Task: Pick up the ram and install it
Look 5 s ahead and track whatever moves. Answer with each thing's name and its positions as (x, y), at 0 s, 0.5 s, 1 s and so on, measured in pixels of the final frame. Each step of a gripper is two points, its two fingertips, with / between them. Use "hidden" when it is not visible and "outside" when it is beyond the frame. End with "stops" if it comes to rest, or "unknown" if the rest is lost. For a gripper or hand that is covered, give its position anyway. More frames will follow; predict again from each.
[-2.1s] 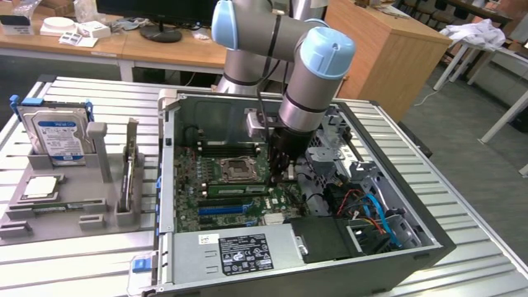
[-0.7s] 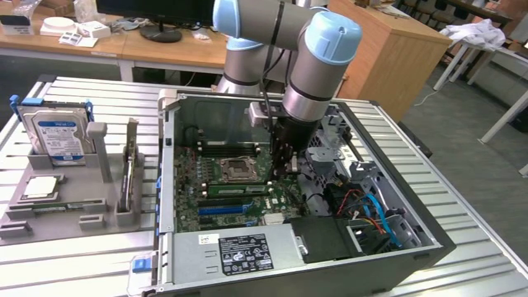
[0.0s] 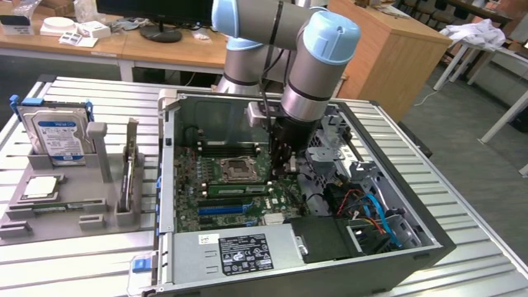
gripper: (271, 179)/(271, 179) (268, 179)/(268, 179) (264, 179)/(264, 179) (260, 179)/(260, 179) (257, 179)/(257, 179) (254, 179)/(254, 179) (251, 179)/(251, 179) (248, 179)/(248, 179) (245, 179)/(245, 179) (242, 179)/(242, 180) (238, 179)/(238, 180)

